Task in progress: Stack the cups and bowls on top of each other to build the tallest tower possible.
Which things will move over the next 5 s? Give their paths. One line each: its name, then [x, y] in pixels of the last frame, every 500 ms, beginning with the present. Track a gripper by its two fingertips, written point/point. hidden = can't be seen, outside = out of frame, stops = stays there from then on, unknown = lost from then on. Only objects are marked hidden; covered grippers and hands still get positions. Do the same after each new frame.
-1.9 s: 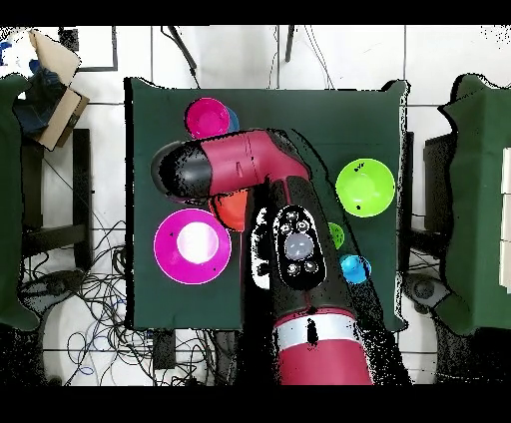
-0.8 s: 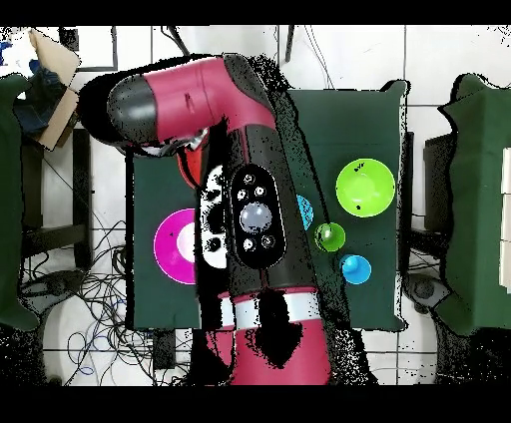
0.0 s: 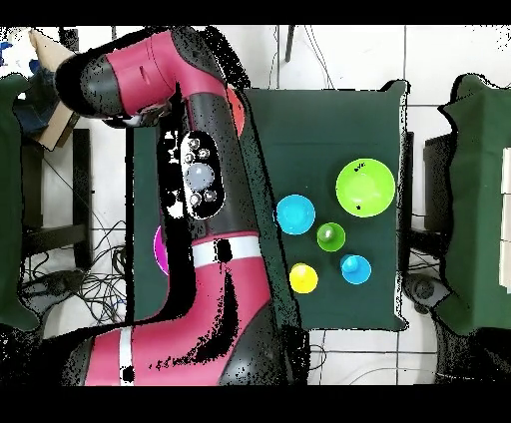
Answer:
red bowl: [204, 117] [222, 130] [219, 137] [211, 135] [204, 131] [205, 131] [206, 128] [208, 125] stops
gripper: [183, 96]/[183, 96] [202, 110]/[202, 110] [207, 121]/[207, 121] [189, 112]/[189, 112] [180, 109]/[180, 109] [185, 113]/[185, 113] [187, 106]/[187, 106] [188, 101]/[188, 101] stops

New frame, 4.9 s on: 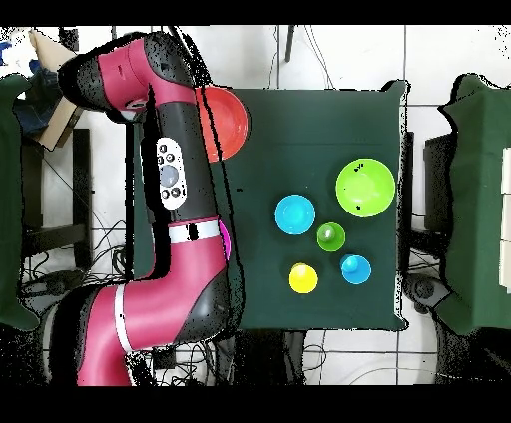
red bowl: [211, 124] [212, 129] [213, 136] [214, 141] [214, 140] [222, 135] [235, 127] [237, 121] [228, 118] [217, 117] [214, 118]
pink cup: hidden hidden [218, 117] [218, 117] [219, 117] [226, 111] [240, 89] [246, 64] hidden hidden hidden
gripper: [191, 102]/[191, 102] [192, 105]/[192, 105] [198, 116]/[198, 116] [198, 118]/[198, 118] [198, 117]/[198, 117] [206, 113]/[206, 113] [219, 103]/[219, 103] [219, 98]/[219, 98] [206, 100]/[206, 100] [193, 100]/[193, 100] [192, 100]/[192, 100]

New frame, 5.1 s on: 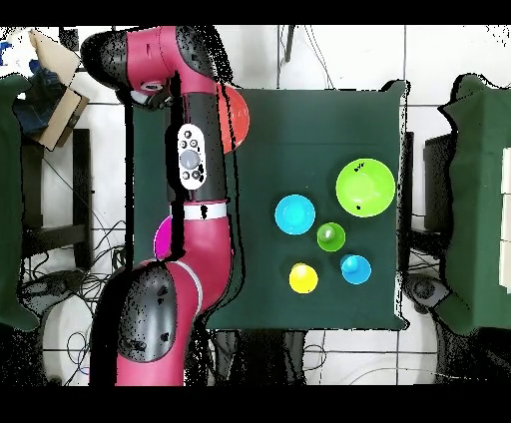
red bowl: [214, 119] [215, 122] [215, 121] [208, 117] [202, 116] [198, 118] [195, 120] [197, 122] [199, 127] stops
gripper: [192, 100]/[192, 100] [196, 101]/[196, 101] [196, 99]/[196, 99] [187, 95]/[187, 95] [180, 95]/[180, 95] [175, 97]/[175, 97] [173, 100]/[173, 100] [173, 103]/[173, 103] [177, 110]/[177, 110] stops

